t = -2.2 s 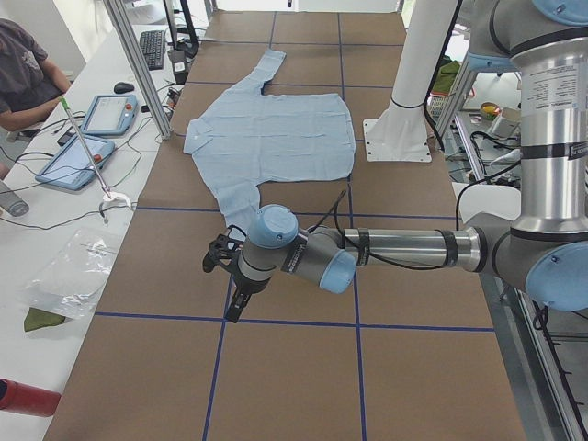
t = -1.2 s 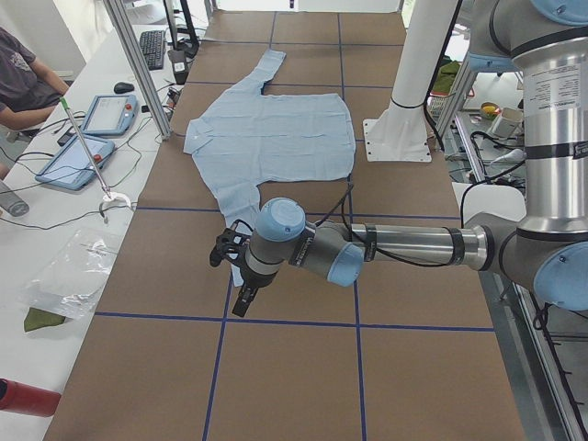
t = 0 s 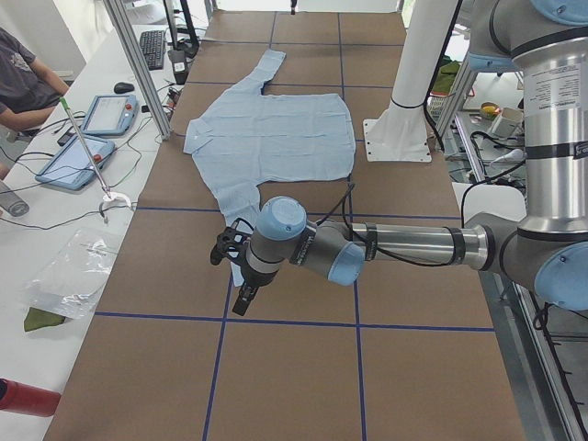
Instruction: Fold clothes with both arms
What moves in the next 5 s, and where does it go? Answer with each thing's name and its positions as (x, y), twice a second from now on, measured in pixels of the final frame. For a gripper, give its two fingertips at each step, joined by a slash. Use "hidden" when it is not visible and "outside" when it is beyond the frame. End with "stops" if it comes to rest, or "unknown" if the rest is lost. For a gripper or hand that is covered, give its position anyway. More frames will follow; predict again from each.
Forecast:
robot's right gripper: (293, 15)/(292, 8) (283, 23)/(281, 16) (278, 34)/(274, 28) (274, 45)/(269, 39) (274, 49)/(269, 43) (273, 52)/(268, 46) (271, 52)/(268, 48) (268, 50)/(268, 50) (267, 48)/(267, 48) (269, 61)/(269, 61) (259, 92)/(259, 92)

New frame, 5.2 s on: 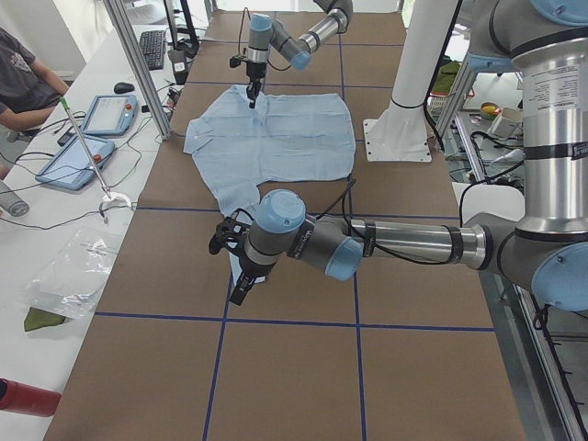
robot's left gripper: (237, 299)/(253, 269) (237, 297)/(253, 268) (237, 297)/(253, 268) (222, 289)/(238, 261) (210, 288)/(222, 261) (224, 287)/(231, 263) (235, 286)/(240, 267) (239, 286)/(242, 271) stops
robot's right gripper: (252, 108)/(252, 108) (247, 137)/(247, 137) (245, 148)/(245, 148) (239, 151)/(244, 147) (239, 133)/(248, 127) (252, 87)/(259, 84) (263, 69)/(268, 65) stops

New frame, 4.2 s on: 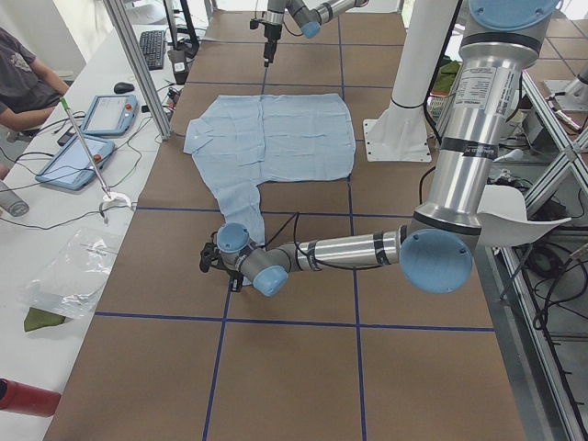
robot's left gripper: (239, 286)/(242, 273) (240, 286)/(243, 273) (241, 286)/(244, 273) (242, 281)/(243, 276) (238, 259)/(238, 259) (238, 192)/(238, 192) (252, 129)/(252, 128) (246, 108)/(246, 108) (243, 103)/(243, 103) (245, 101)/(245, 100) (247, 99)/(244, 91)
robot's right gripper: (266, 67)/(270, 63) (266, 67)/(270, 63) (269, 65)/(273, 61) (270, 64)/(274, 60) (270, 61)/(274, 57) (274, 47)/(276, 42) (277, 40)/(278, 35) stops

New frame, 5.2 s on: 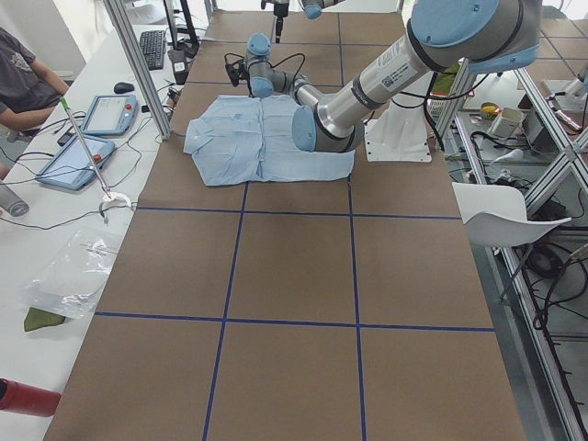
robot's left gripper: (250, 96)/(244, 82) (263, 109)/(258, 92) (272, 135)/(272, 118) (270, 147)/(271, 131) (267, 147)/(268, 131) (266, 148)/(266, 132) (264, 148)/(265, 132) (264, 148)/(265, 132) (263, 148)/(264, 132) (274, 151)/(272, 134) (328, 162)/(323, 146)
robot's right gripper: (277, 43)/(278, 37) (280, 54)/(284, 49) (297, 78)/(303, 74) (314, 92)/(321, 86) (322, 95)/(330, 88) (328, 97)/(334, 90) (331, 98)/(336, 91) (332, 98)/(338, 92) (335, 96)/(335, 95) (337, 95)/(337, 95) (342, 91)/(342, 91)

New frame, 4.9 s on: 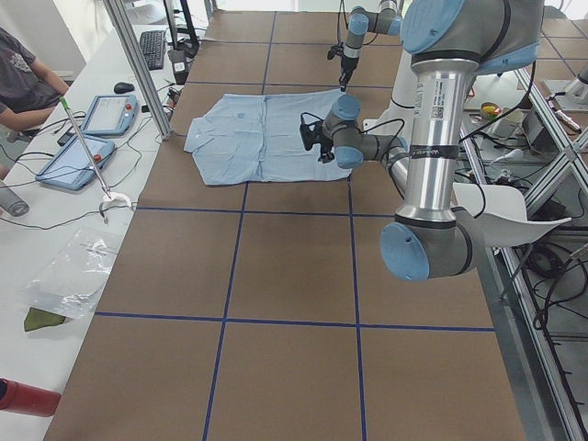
light blue shirt: (271, 139) (271, 139) (271, 139) (271, 139) (271, 138) (270, 136) (265, 135) (255, 136) (246, 137) (242, 137) (239, 138)
robot's left gripper: (320, 160)/(315, 144) (353, 174)/(347, 160) (354, 180)/(347, 167) (351, 182)/(346, 171) (348, 177)/(346, 173) (346, 167)/(346, 166) (334, 149)/(333, 149) (293, 133)/(293, 133) (267, 129)/(267, 128) (240, 142)/(240, 141) (229, 152)/(229, 152)
robot's right gripper: (342, 91)/(342, 91) (343, 91)/(343, 90) (342, 90)/(342, 90) (342, 90)/(342, 90) (342, 90)/(342, 90) (345, 90)/(345, 90) (338, 78)/(338, 78) (310, 60)/(311, 60) (288, 48)/(288, 48) (262, 58)/(262, 58) (247, 70)/(247, 70)

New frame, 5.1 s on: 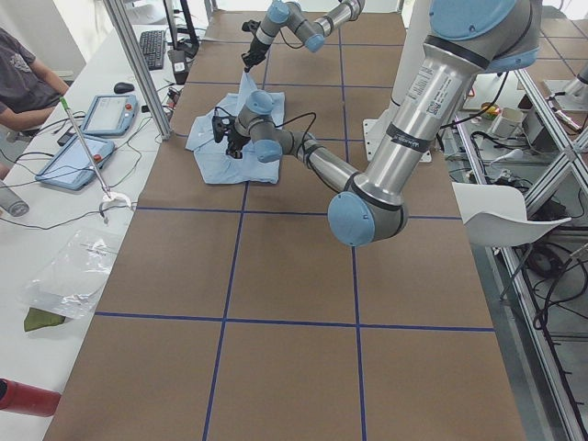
robot's left gripper: (228, 154)/(228, 154) (222, 163)/(222, 163) (218, 171)/(218, 171) (216, 173)/(216, 173) (214, 176)/(214, 175) (214, 178)/(213, 174) stops
robot's right gripper: (246, 71)/(246, 71) (238, 79)/(238, 79) (235, 82)/(235, 82) (231, 87)/(231, 87) (231, 87)/(231, 87) (229, 88)/(230, 87) (232, 83)/(241, 82) (258, 87)/(268, 85) (272, 94)/(281, 92) (277, 95)/(286, 93) (282, 95)/(282, 95)

